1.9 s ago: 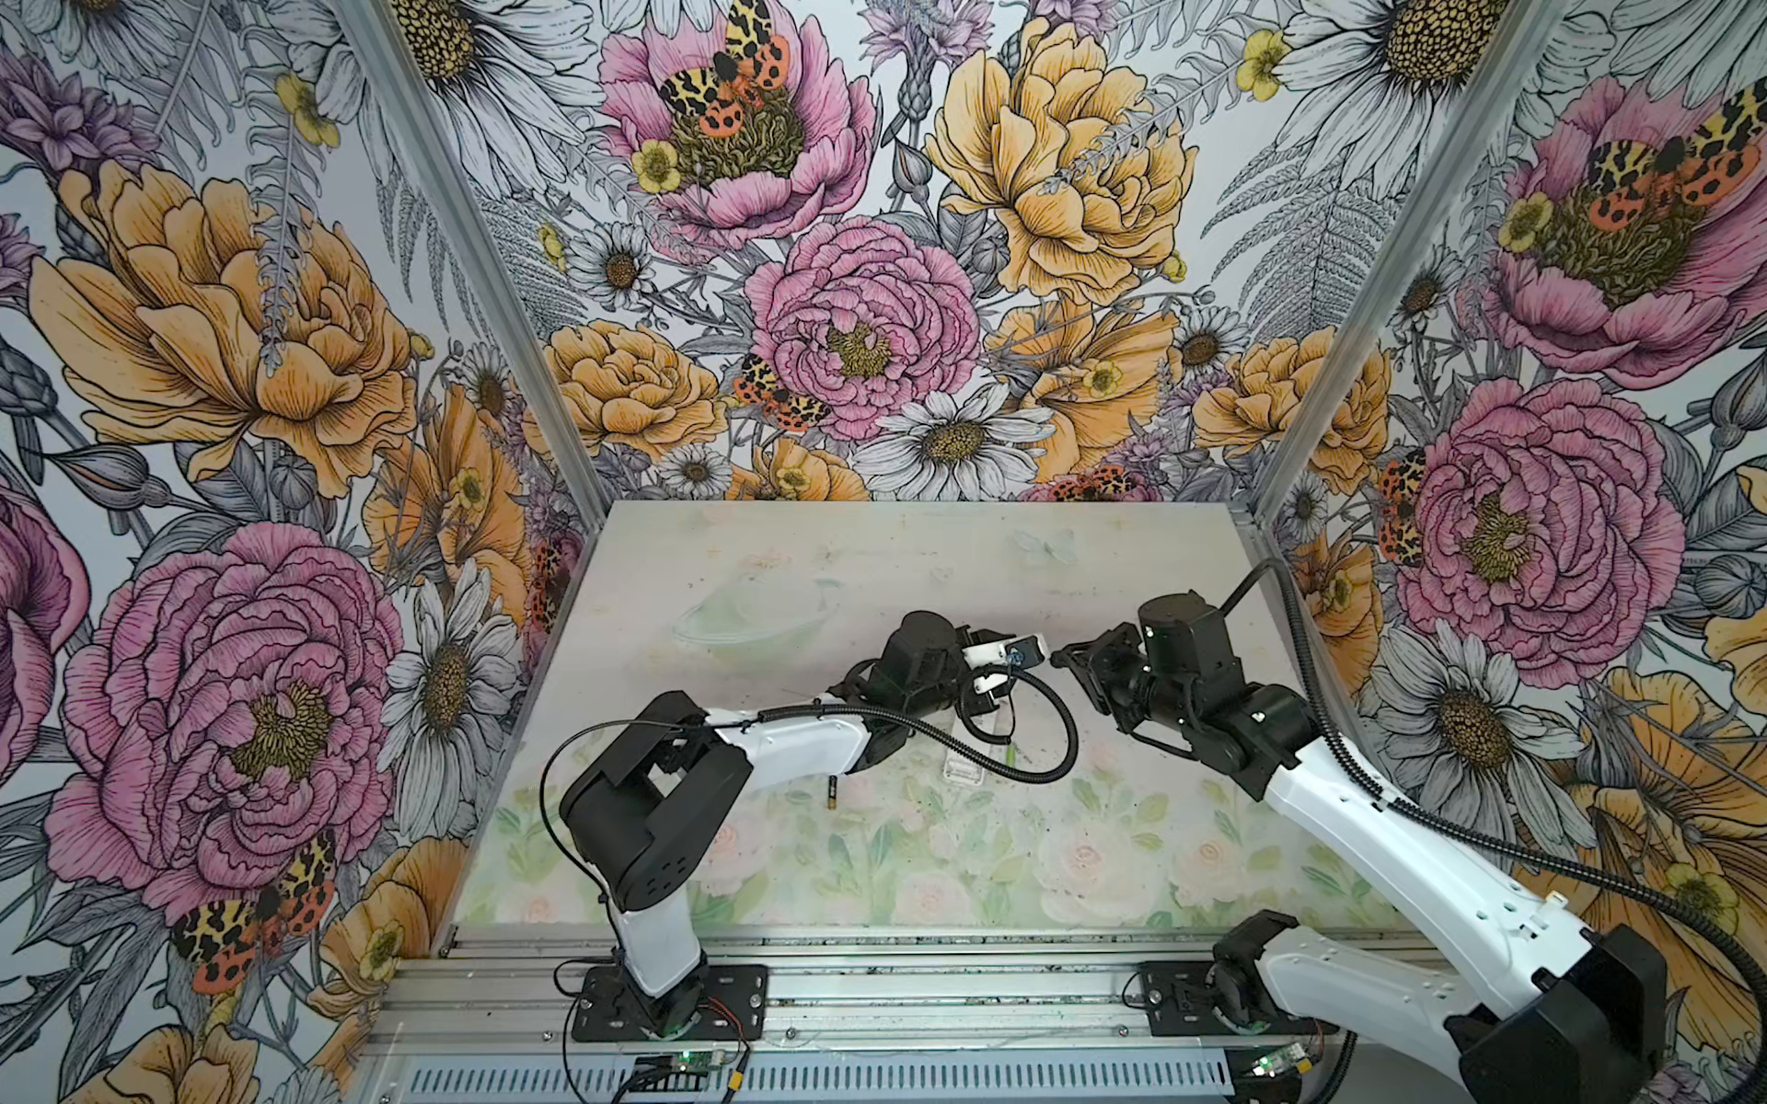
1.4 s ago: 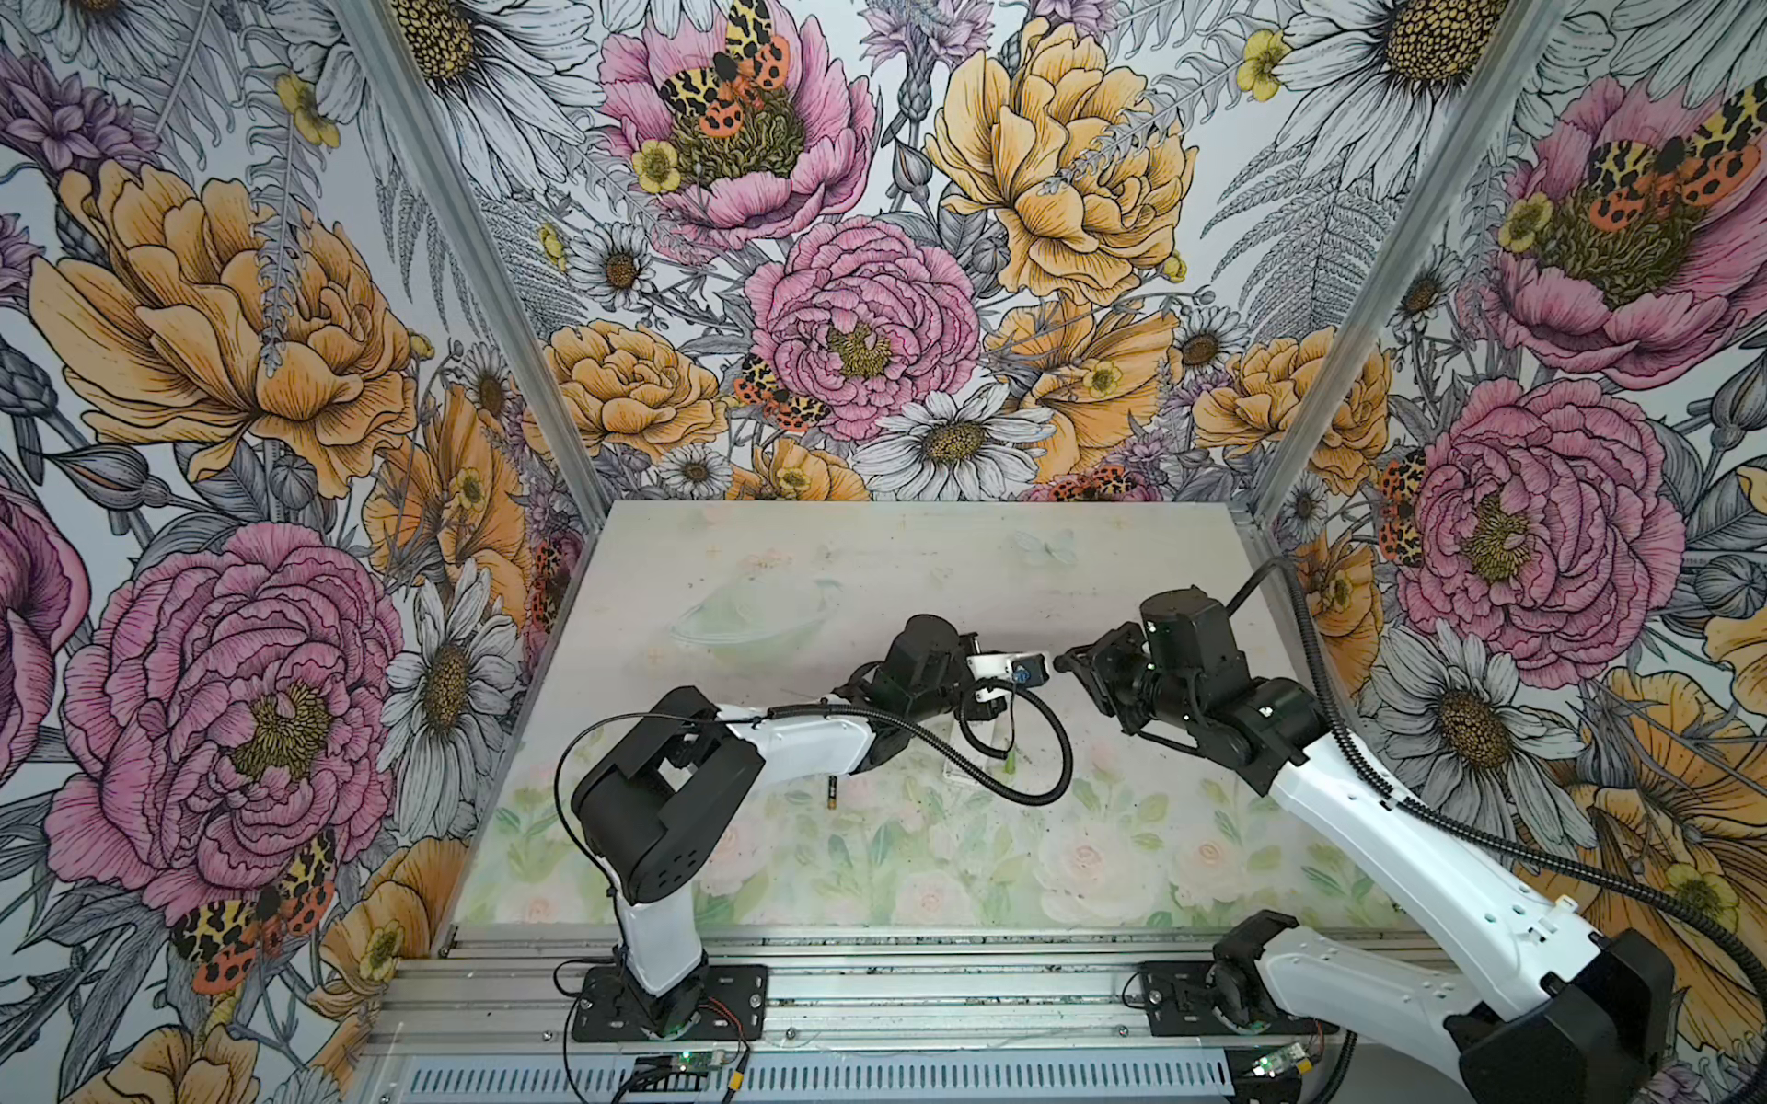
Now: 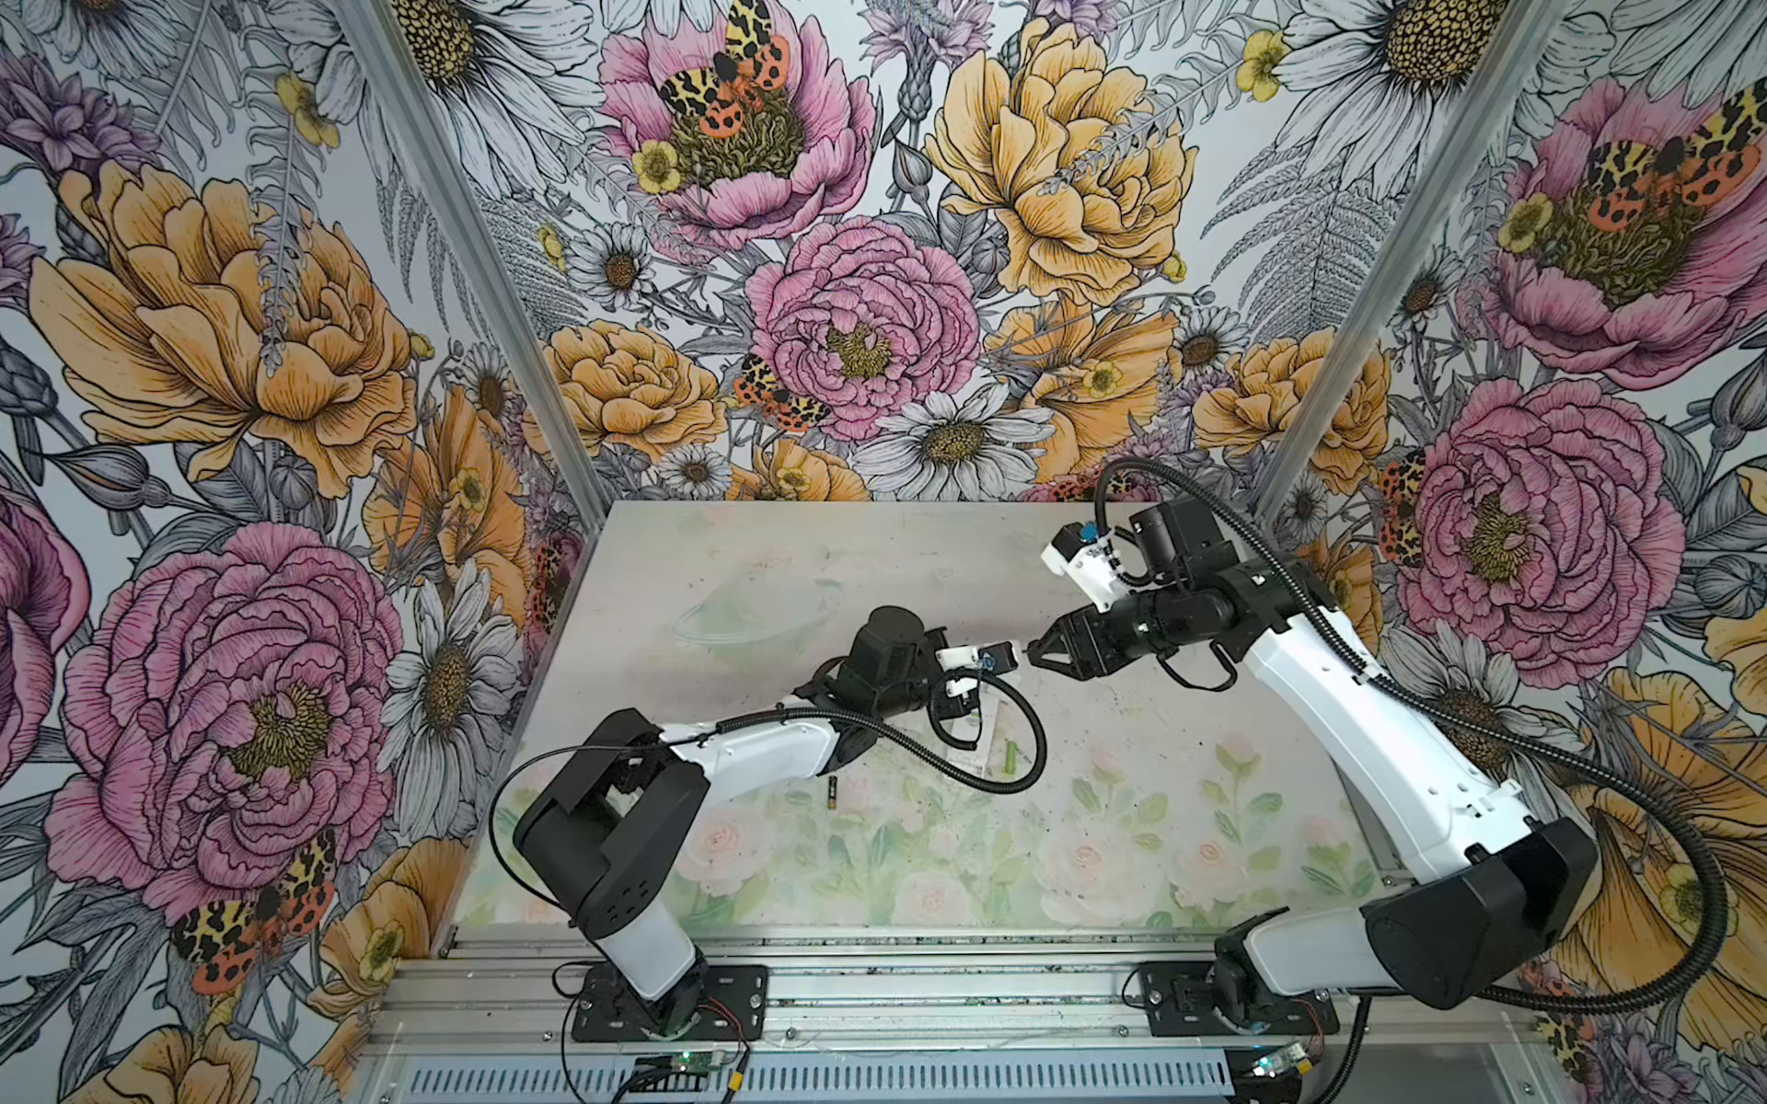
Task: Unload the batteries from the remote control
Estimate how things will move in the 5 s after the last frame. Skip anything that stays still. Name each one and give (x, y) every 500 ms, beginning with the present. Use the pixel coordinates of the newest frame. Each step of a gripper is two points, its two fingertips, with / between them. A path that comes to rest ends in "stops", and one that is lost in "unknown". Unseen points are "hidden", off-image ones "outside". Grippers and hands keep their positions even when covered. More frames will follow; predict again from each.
white remote control: (964, 676) (964, 682) (925, 662) (829, 709) (844, 710) (852, 709) (829, 713) (804, 740) (800, 749) (796, 742) (827, 721)
robot's left gripper: (996, 655)/(997, 658) (999, 661)/(1000, 664) (944, 607)/(973, 671) (806, 663)/(834, 729) (815, 700)/(831, 766) (822, 657)/(843, 720) (784, 695)/(821, 753) (769, 708)/(830, 728) (765, 748)/(827, 747) (782, 758)/(821, 756) (808, 726)/(844, 733)

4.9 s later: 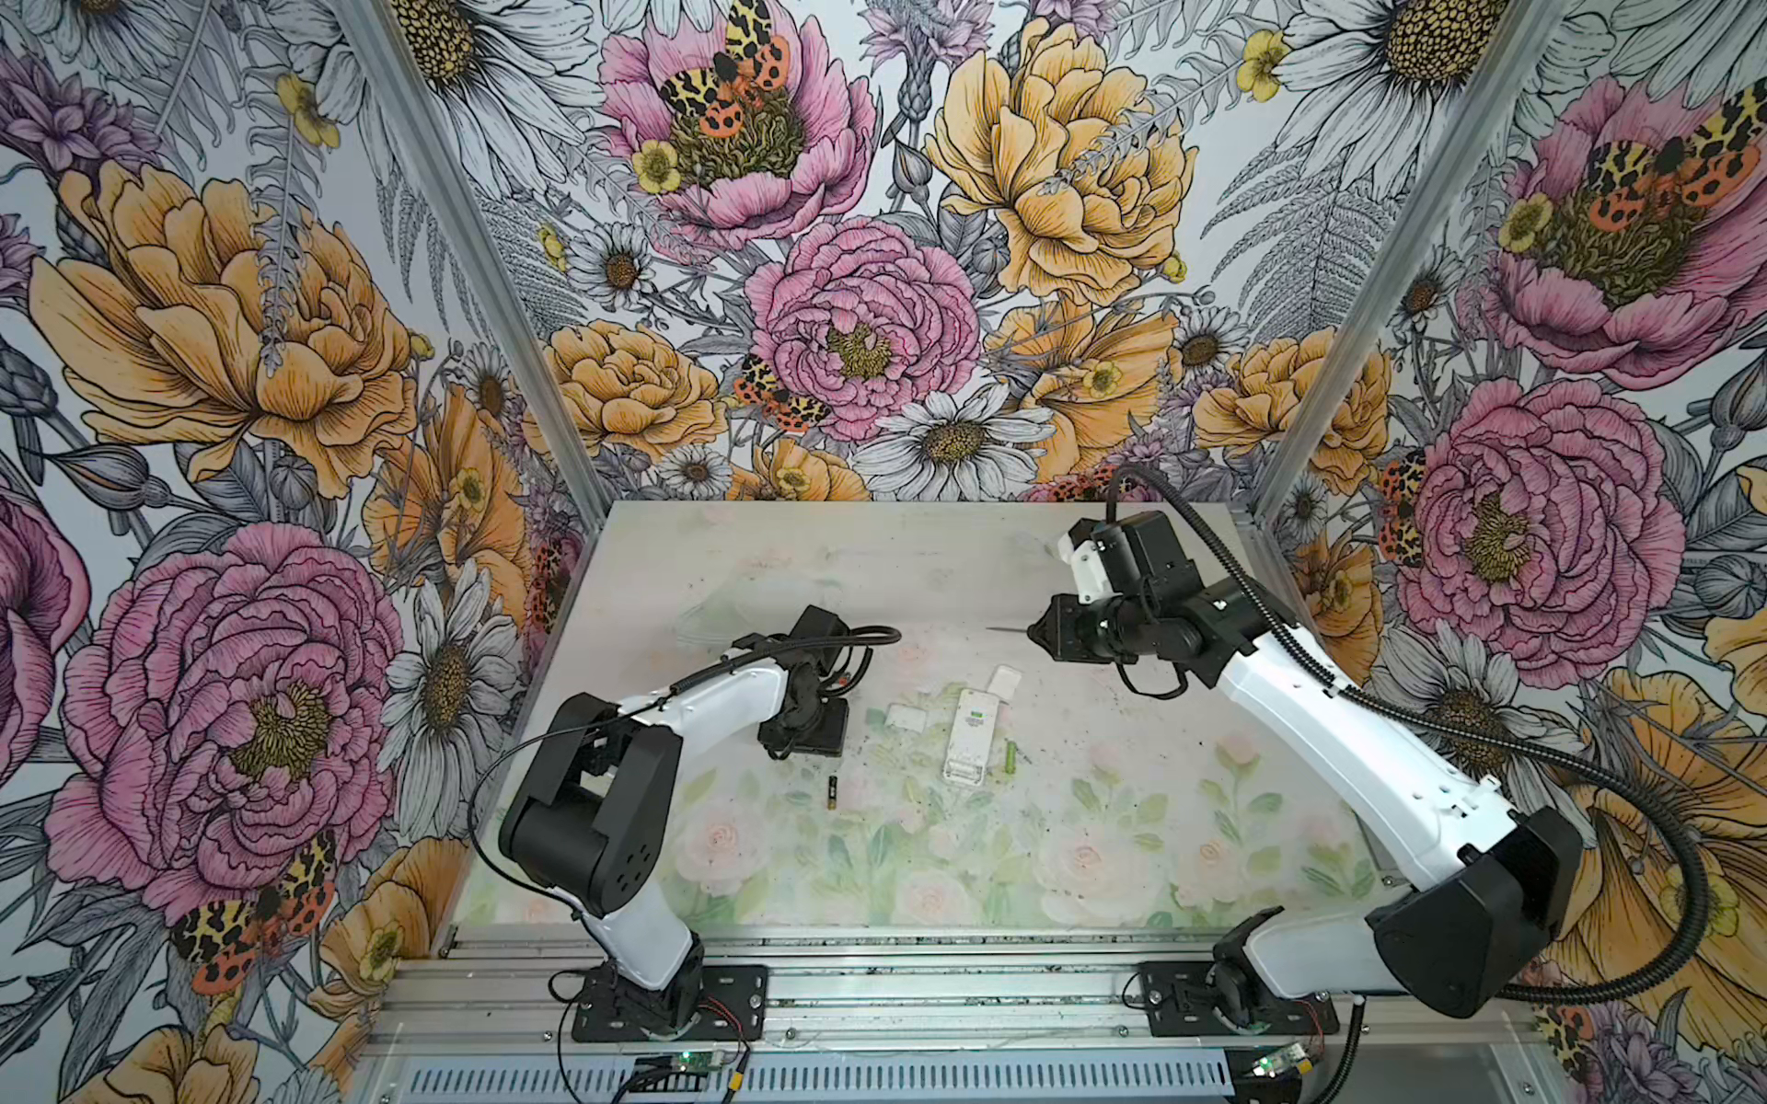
white remote control: (812, 726) (924, 689) (916, 662) (908, 652) (925, 679) stops
black and yellow screwdriver: (1044, 632) (1106, 653) (1081, 646) (1040, 619) (1005, 632) (999, 651) (993, 657) stops
orange battery: hidden (977, 673) hidden (944, 657) hidden hidden hidden hidden hidden hidden hidden
robot's left gripper: (798, 742)/(835, 746) (898, 694)/(924, 723) (873, 660)/(890, 691) stops
robot's right gripper: (1036, 633)/(1049, 634) (1112, 655)/(1126, 661) (1071, 650)/(1084, 653) (1027, 615)/(1040, 618) (996, 633)/(1009, 635) (991, 656)/(1004, 657) stops

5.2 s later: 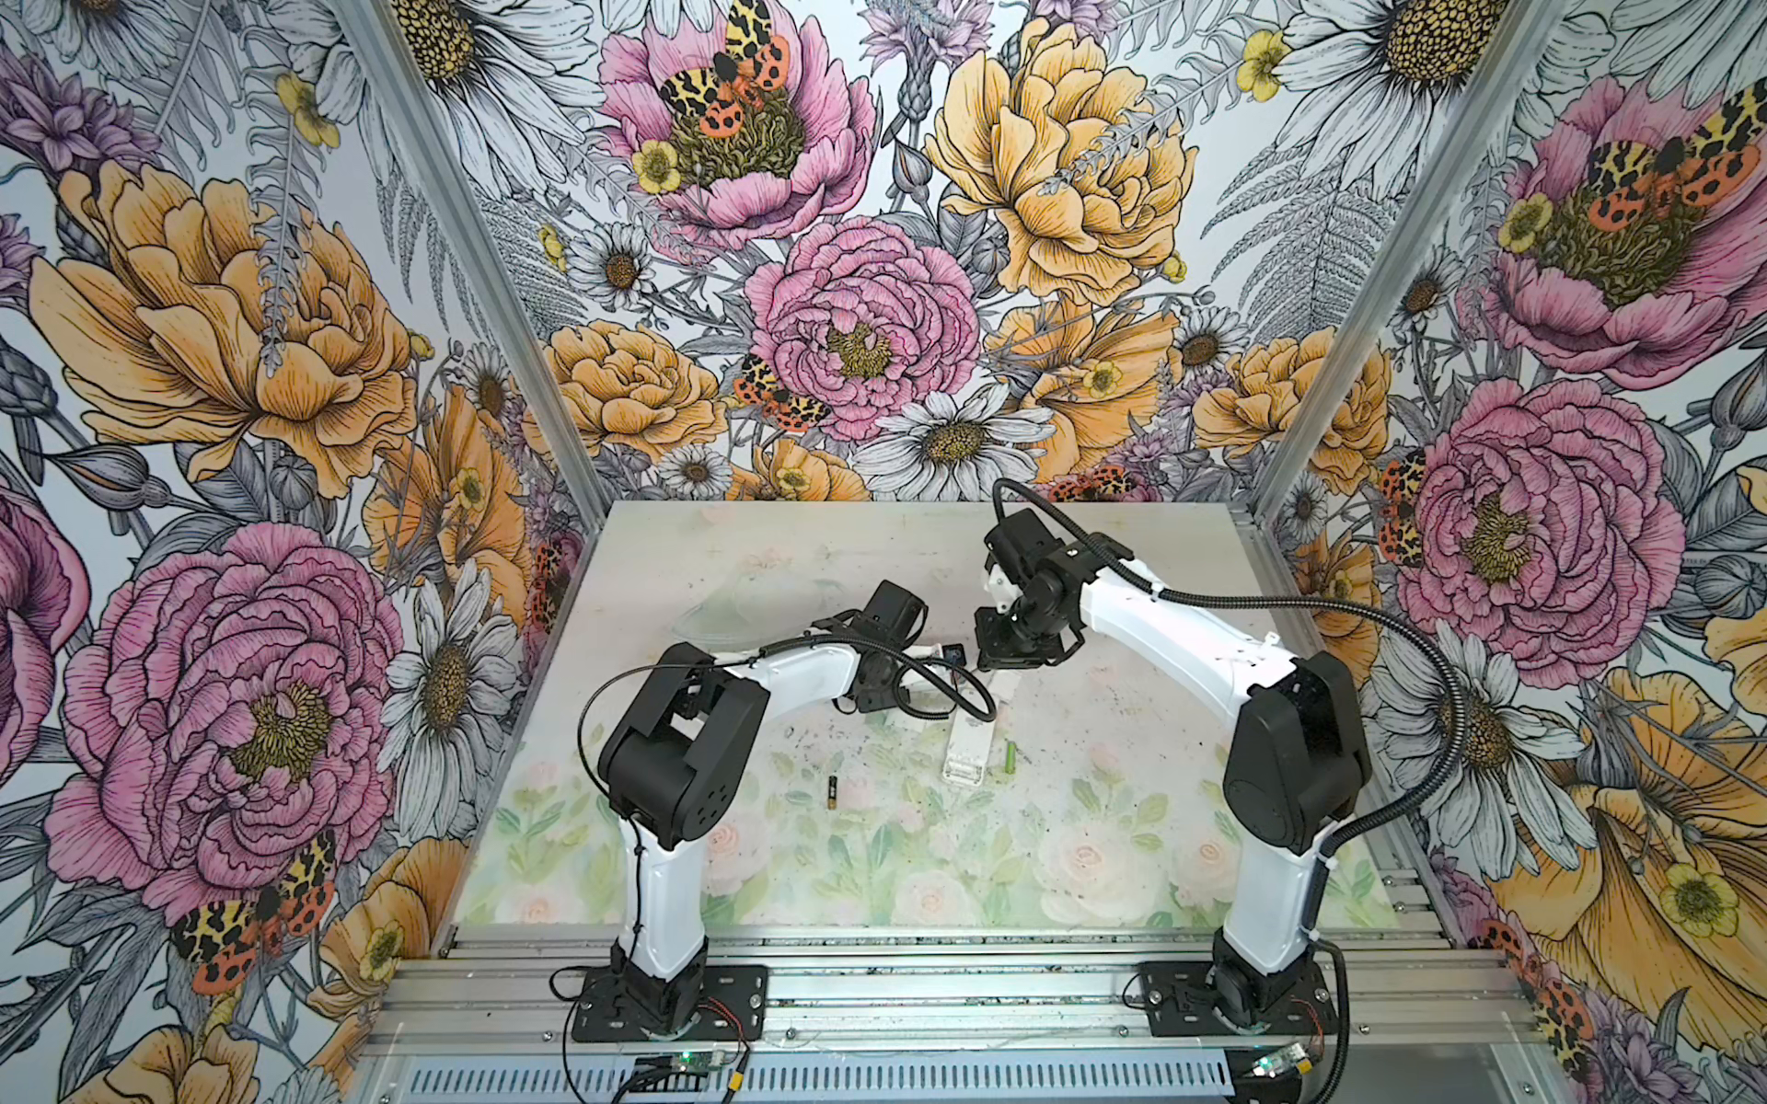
black and yellow screwdriver: (983, 660) (976, 679) (977, 709) (975, 723) (972, 714) (983, 708) (991, 684) (987, 686) (987, 687) (982, 686) (978, 698)
robot's right gripper: (982, 664)/(995, 664) (972, 688)/(986, 687) (972, 724)/(984, 722) (969, 731)/(981, 728) (967, 714)/(980, 711) (972, 703)/(985, 700) (980, 678)/(991, 675) (975, 693)/(986, 690) (978, 691)/(990, 688) (976, 688)/(988, 684) (972, 705)/(984, 700)

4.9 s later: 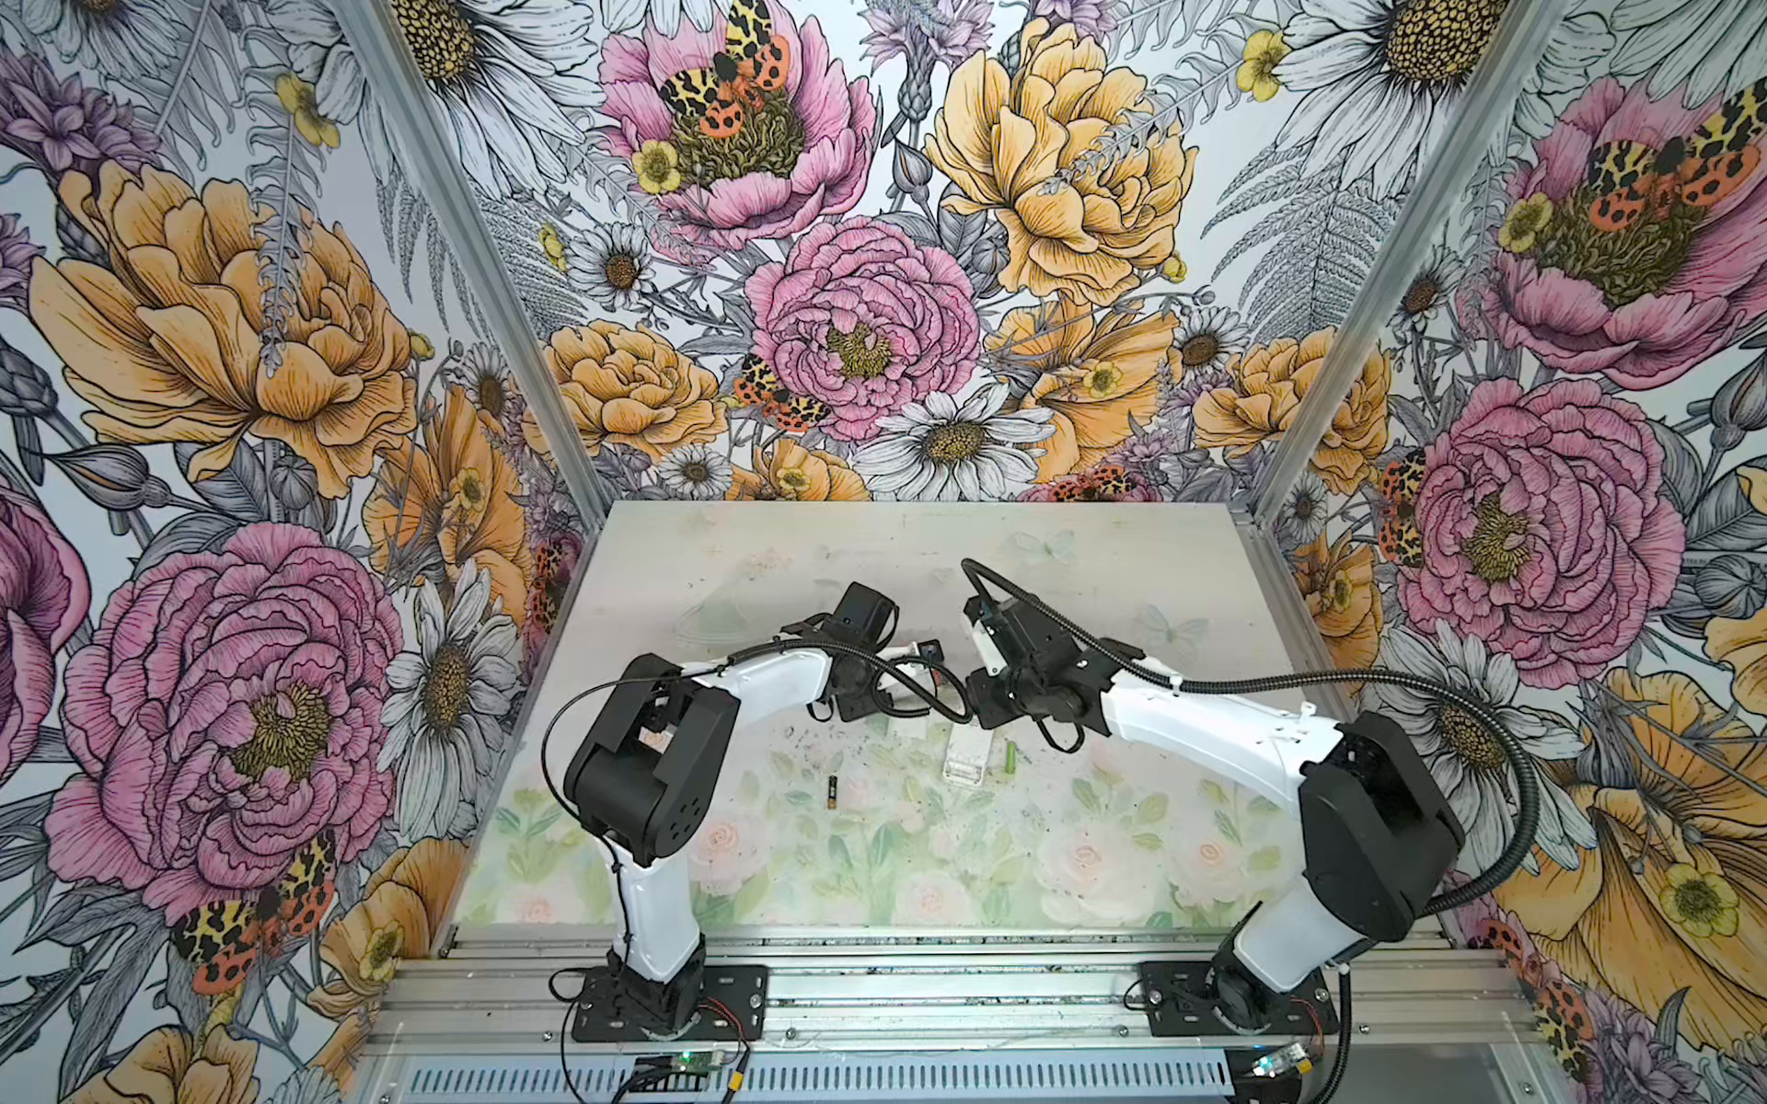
black and yellow screwdriver: (977, 693) (983, 718) (986, 704) (1019, 679) stops
orange battery: (939, 679) (944, 671) (964, 651) (969, 629) stops
dark battery: hidden hidden hidden hidden hidden (914, 690) (850, 701) (850, 701) (850, 701) (853, 703) (863, 712)
robot's left gripper: (871, 671)/(880, 705) (877, 673)/(887, 706) (881, 675)/(892, 708) (867, 682)/(878, 715) (844, 689)/(861, 719) (820, 651)/(853, 704) (829, 621)/(873, 666) (844, 608)/(897, 630) (872, 664)/(923, 687) (871, 658)/(920, 682) (883, 663)/(913, 676)
robot's right gripper: (970, 696)/(982, 691) (978, 721)/(990, 716) (975, 690)/(988, 687) (1015, 681)/(1029, 679) (1023, 663)/(1036, 663) stops

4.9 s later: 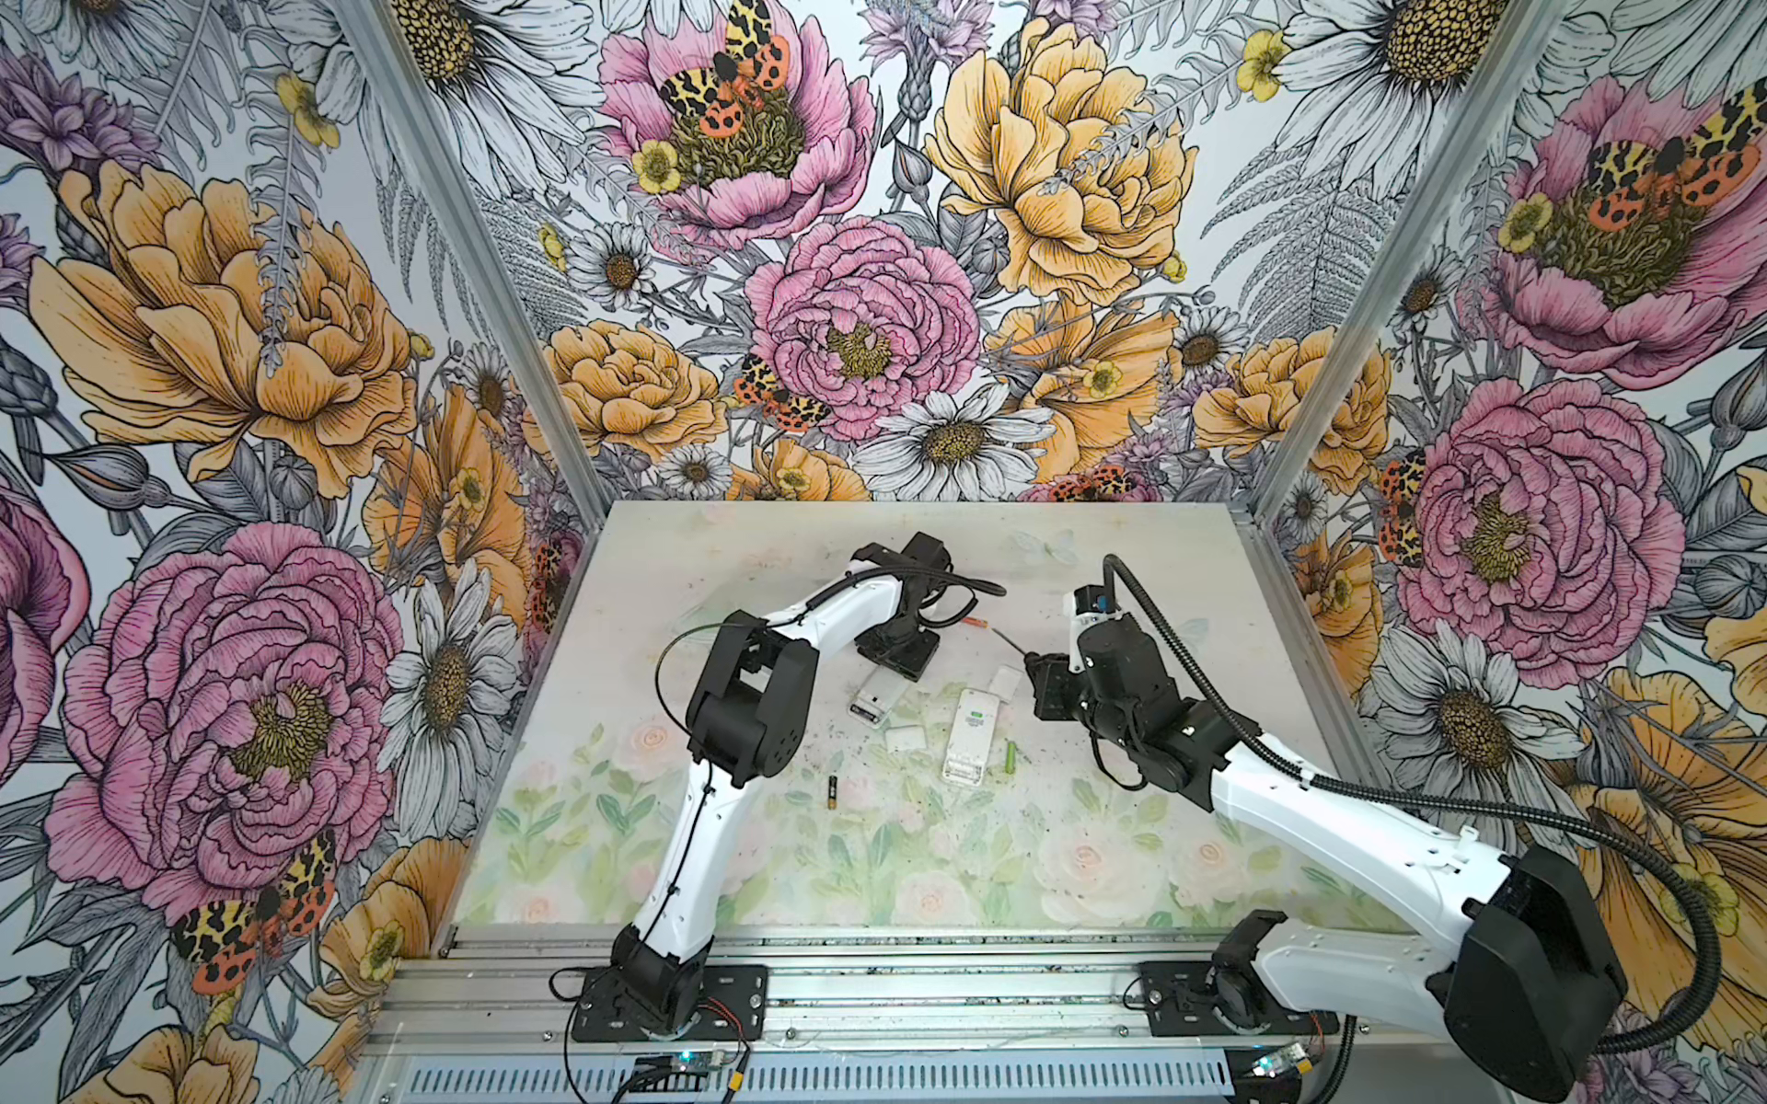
black and yellow screwdriver: (1035, 662) (972, 710) (922, 748) (921, 746) (919, 745) (918, 745) (917, 745) (917, 746) (917, 748) stops
robot's right gripper: (1029, 665)/(1042, 665) (998, 728)/(1010, 723) (920, 757)/(929, 745) (920, 745)/(929, 733) (917, 750)/(925, 737) (918, 754)/(926, 742) (915, 752)/(924, 741) (915, 753)/(924, 741) (918, 755)/(926, 744) (914, 754)/(923, 742) (916, 769)/(926, 758)

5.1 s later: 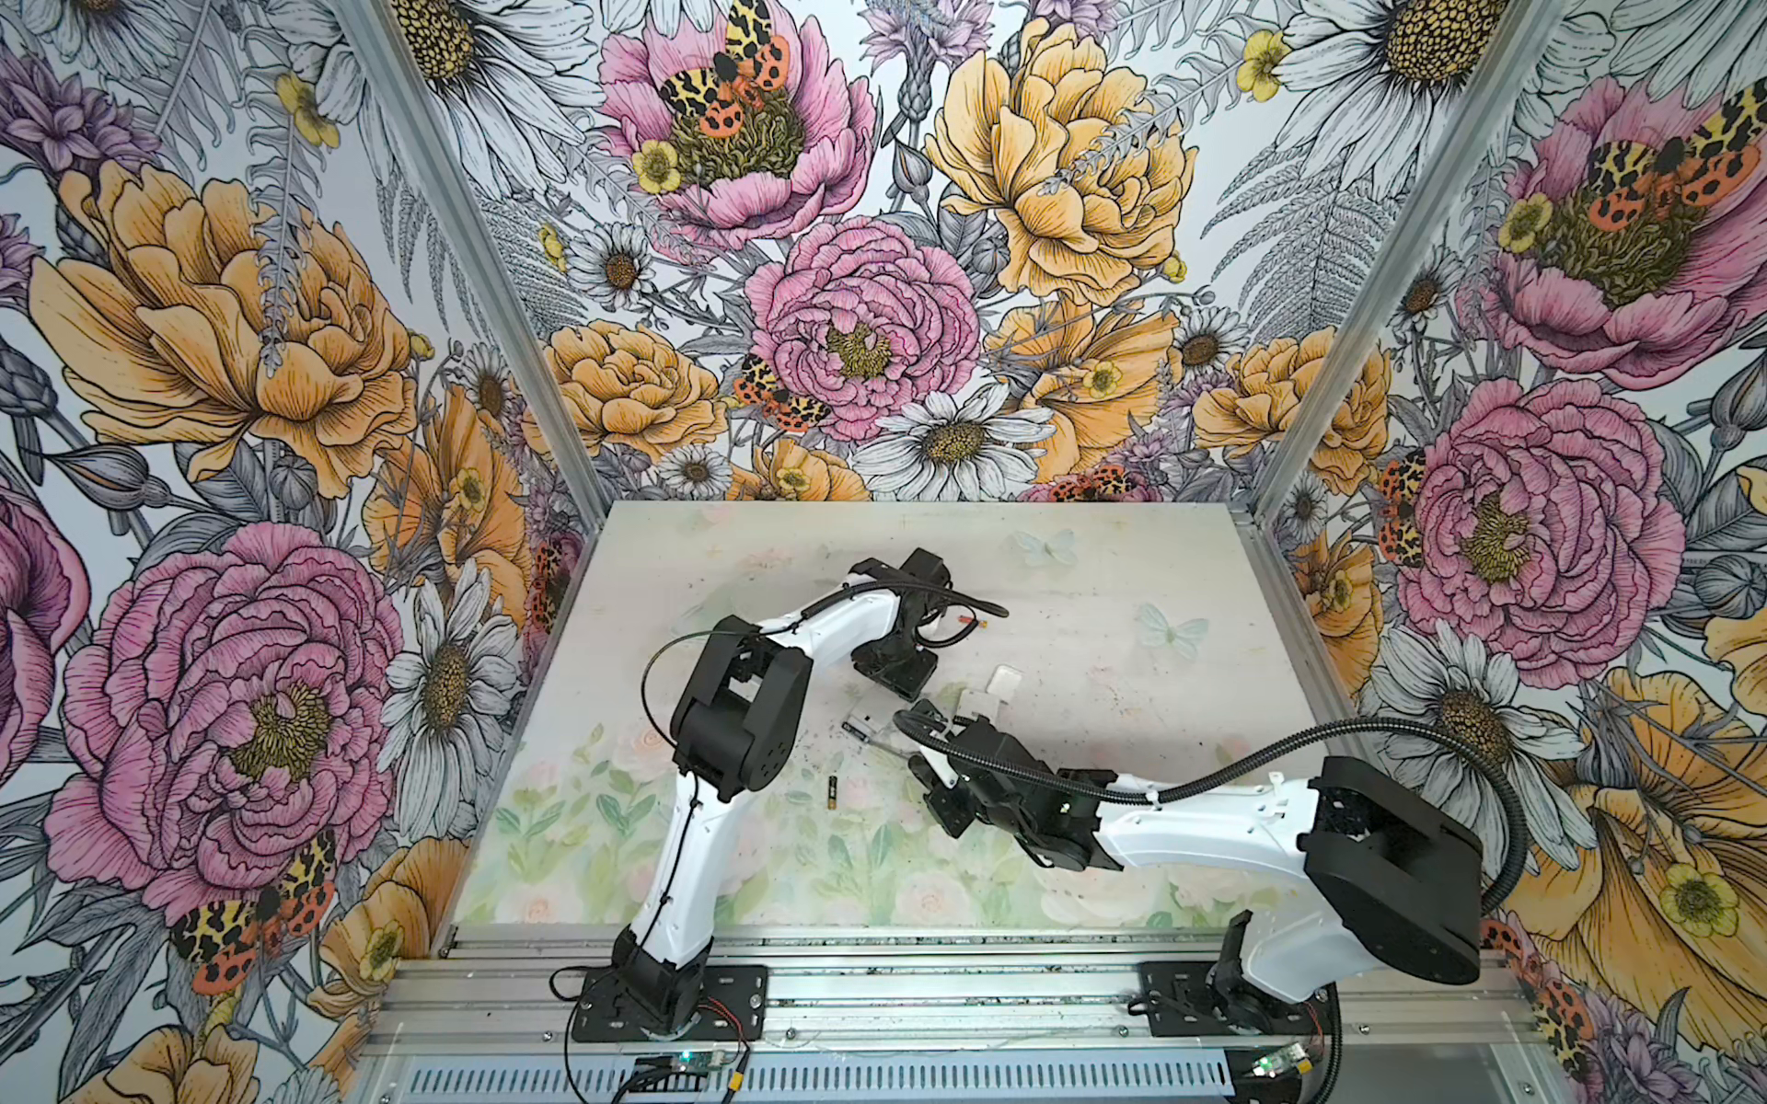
black and yellow screwdriver: (917, 762) (917, 760) (917, 759) (917, 756) (914, 753) (892, 753) (921, 735) (980, 714) (1042, 705) (1046, 716) (1022, 718)
dark battery: (856, 731) (856, 729) (856, 726) (856, 726) (856, 726) (845, 729) (816, 767) (797, 790) stops
robot's left gripper: (887, 683)/(915, 700) (887, 683)/(915, 699) (886, 683)/(915, 699) (887, 683)/(915, 699) (887, 683)/(915, 698) (887, 682)/(916, 697) (895, 684)/(925, 696) (886, 661)/(945, 673) (838, 566)/(905, 560) (774, 548)/(845, 533) (642, 660)/(710, 634)
robot's right gripper: (916, 768)/(926, 758) (914, 761)/(925, 752) (914, 761)/(925, 752) (910, 761)/(921, 753) (908, 757)/(919, 749) (885, 749)/(896, 740) (876, 722)/(888, 714) (975, 720)/(988, 714) (1066, 685)/(1081, 686) (1068, 693)/(1124, 708) (1225, 639)/(1296, 675)

